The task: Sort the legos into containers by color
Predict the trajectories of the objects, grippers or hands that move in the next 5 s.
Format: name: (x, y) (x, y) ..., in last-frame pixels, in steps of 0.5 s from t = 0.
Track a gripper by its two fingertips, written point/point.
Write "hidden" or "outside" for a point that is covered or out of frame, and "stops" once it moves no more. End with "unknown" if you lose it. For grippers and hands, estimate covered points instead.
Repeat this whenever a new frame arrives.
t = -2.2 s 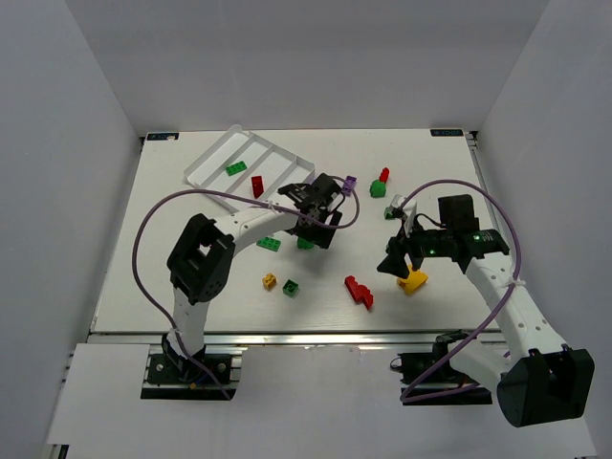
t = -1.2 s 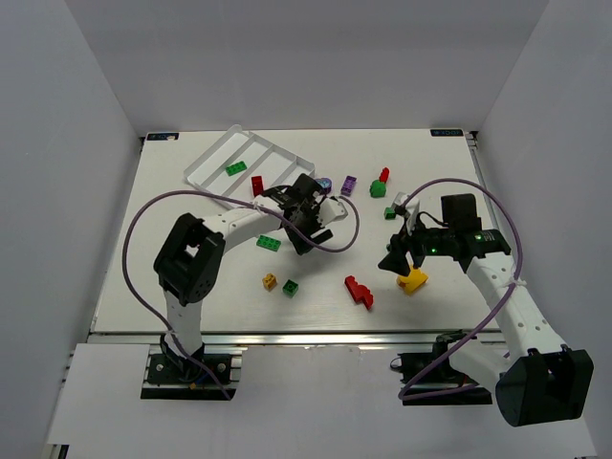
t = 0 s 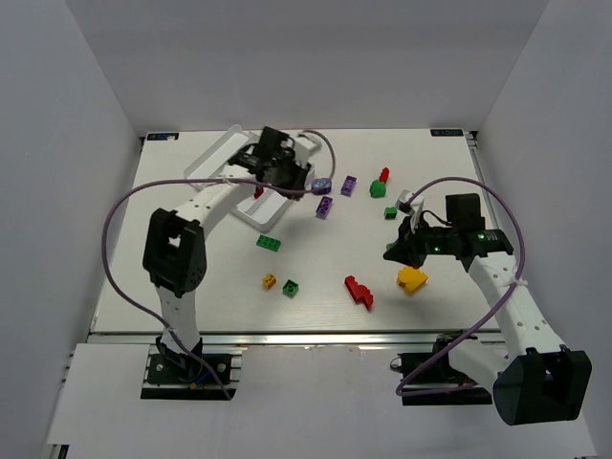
red rectangular brick: (354, 289) (354, 289) (354, 289) (354, 289) (354, 289) (354, 289) (353, 290) (352, 291) (345, 288) (325, 256) (325, 251)
red sloped brick: (365, 296) (365, 296) (365, 296) (365, 296) (365, 296) (365, 296) hidden hidden (359, 288) (339, 257) (339, 251)
robot's left gripper: (297, 190)/(303, 195) (225, 171)/(232, 172) (214, 176)/(223, 176) (204, 173)/(231, 171) (195, 179)/(219, 166) (197, 199)/(215, 181) (197, 203)/(214, 186) (206, 221)/(220, 207) (237, 247)/(248, 234) (290, 256)/(308, 246) (314, 243)/(329, 235)
robot's right gripper: (384, 255)/(384, 255) (382, 253)/(382, 253) (381, 251)/(381, 251) (376, 263)/(381, 250) (369, 303)/(373, 274) (365, 302)/(374, 281) (363, 302)/(372, 283) (366, 302)/(371, 288) (361, 295)/(364, 288) (339, 259)/(342, 251) (337, 257)/(340, 249)

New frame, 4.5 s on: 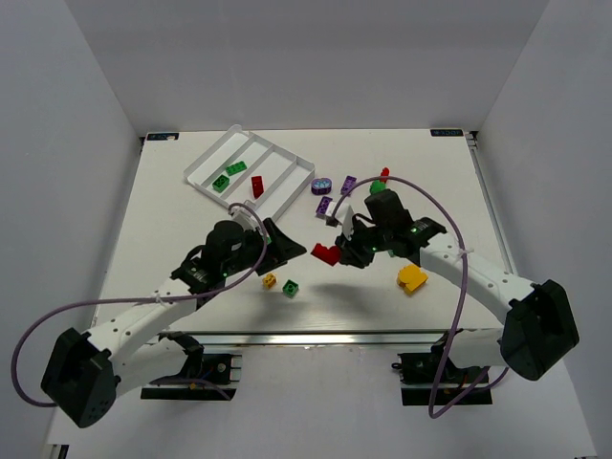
red rectangular brick: (324, 254) (325, 251) (328, 249) (327, 251) (291, 237) (238, 195) (237, 198) (241, 199) stops
red sloped brick: (338, 255) (339, 251) (340, 248) (347, 238) (355, 223) (360, 221) (358, 223) (325, 201) (285, 174) (267, 164) (265, 168)
robot's left gripper: (287, 259)/(305, 249) (312, 243)/(328, 234) (318, 243)/(330, 236) (324, 241)/(331, 237) (284, 236)/(293, 231) (223, 179)/(235, 177) (224, 185)/(236, 185) (224, 190)/(247, 190) (198, 202)/(228, 193) (189, 234)/(217, 219) (187, 247)/(212, 229)
robot's right gripper: (340, 260)/(342, 253) (337, 257)/(340, 250) (340, 253)/(343, 246) (343, 250)/(346, 243) (354, 230)/(359, 224) (359, 228)/(364, 222) (362, 231)/(366, 225) (358, 231)/(363, 225) (327, 206)/(331, 200) (277, 175)/(281, 171) (266, 168)/(270, 164)

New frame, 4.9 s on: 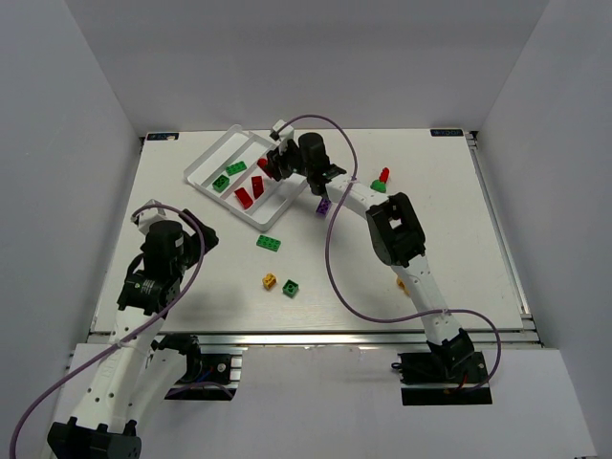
red sloped brick: (265, 167) (263, 169) (261, 171) (260, 171) (260, 171) (260, 171) (260, 171) (260, 171) (260, 171) (261, 173) (262, 180)
red rounded brick: (384, 175) (384, 175) (384, 175) (385, 176) (386, 179) (381, 179) (336, 178) (267, 176) (257, 160) (260, 161) hidden
robot's left gripper: (186, 250)/(211, 230) (182, 247)/(207, 226) (185, 244)/(205, 224) (195, 250)/(214, 228) (196, 253)/(214, 230) (199, 252)/(216, 229) (200, 253)/(218, 232) (196, 265)/(216, 245) (196, 268)/(217, 248) (202, 264)/(223, 246) (220, 253)/(238, 236)
robot's right gripper: (264, 167)/(273, 157) (268, 169)/(285, 153) (389, 141)/(401, 140) (380, 168)/(394, 171) (382, 175)/(394, 179) (381, 177)/(388, 178) (308, 165)/(312, 161) (256, 181)/(260, 177) (255, 164)/(260, 160) (256, 165)/(265, 158) (281, 167)/(291, 153)

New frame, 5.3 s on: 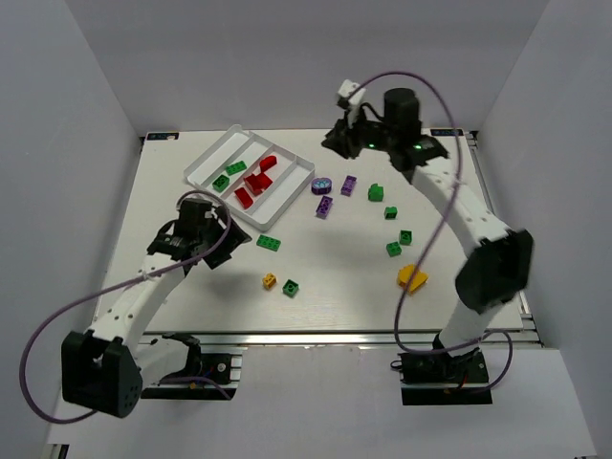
flat green plate: (269, 243) (269, 243) (269, 243) (267, 245) hidden hidden hidden hidden hidden (232, 169) (230, 173)
robot's left gripper: (231, 255)/(250, 238) (253, 257)/(277, 238) (259, 247)/(278, 230) (259, 254)/(277, 238) (261, 250)/(272, 240) (256, 265)/(265, 259) (245, 233)/(255, 227) (217, 191)/(227, 187) (221, 164)/(231, 162) (227, 165)/(237, 163) (221, 164)/(241, 162)
robot's right gripper: (320, 145)/(324, 138) (365, 203)/(381, 187) (372, 194)/(388, 181) (378, 193)/(393, 181) (377, 201)/(392, 189) (377, 204)/(391, 192) (378, 210)/(386, 203) (378, 212)/(378, 211) (377, 212)/(378, 211) (375, 217)/(376, 216) (372, 218)/(373, 215)

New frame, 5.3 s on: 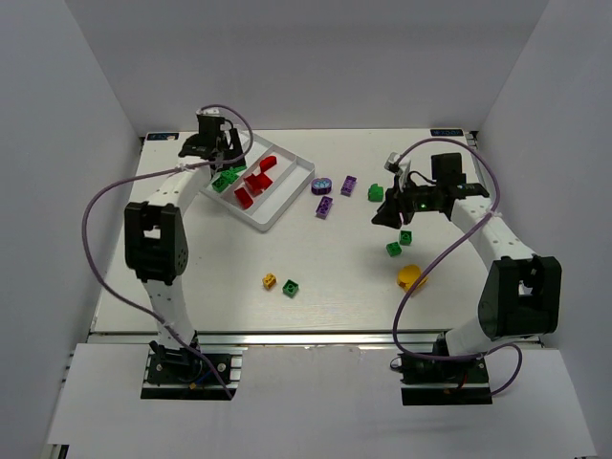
small yellow brick: (270, 281) (270, 281) (270, 281) (270, 281) (270, 281) (270, 281) (270, 281) (271, 280) (251, 241) (217, 184) (216, 164)
robot's left gripper: (207, 167)/(235, 161) (195, 210)/(219, 193) (204, 243)/(225, 225) (215, 262)/(232, 245) (243, 285)/(267, 266) (258, 283)/(280, 267) (260, 284)/(280, 272) (265, 283)/(276, 277) (239, 231)/(250, 224) (202, 174)/(210, 166) (211, 156)/(217, 148)
robot's right gripper: (372, 220)/(377, 212) (387, 241)/(403, 225) (399, 275)/(415, 255) (401, 283)/(417, 263) (399, 280)/(415, 260) (396, 276)/(413, 257) (394, 275)/(411, 256) (393, 276)/(409, 257) (394, 270)/(407, 254) (391, 242)/(392, 241) (388, 240)/(389, 238)

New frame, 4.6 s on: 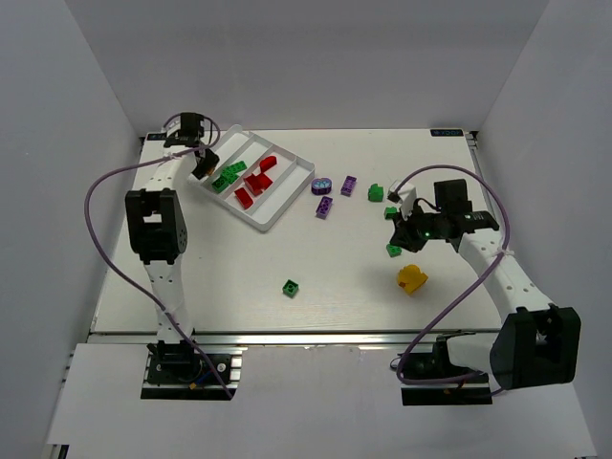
small yellow brick: (209, 170) (219, 162) (226, 156) stops
large yellow lego piece: (412, 279) (412, 279) (412, 279) (412, 279) (412, 279) (412, 279) (411, 279) (408, 276) (382, 254) (362, 246) (353, 245)
robot's left gripper: (204, 174)/(212, 166) (212, 155)/(218, 147) (216, 162)/(225, 147) (205, 146)/(217, 129) (223, 209)/(240, 193) (219, 228)/(236, 211) (222, 225)/(236, 208) (242, 228)/(255, 211) (296, 237)/(311, 226) (326, 241)/(342, 234) (337, 243)/(356, 240)
robot's right gripper: (391, 242)/(391, 241) (388, 240)/(389, 238) (380, 244)/(393, 227) (398, 266)/(415, 247) (406, 284)/(426, 267) (405, 292)/(426, 276) (404, 294)/(424, 277) (402, 287)/(417, 272) (374, 264)/(377, 241) (355, 261)/(356, 236) (350, 260)/(352, 236)

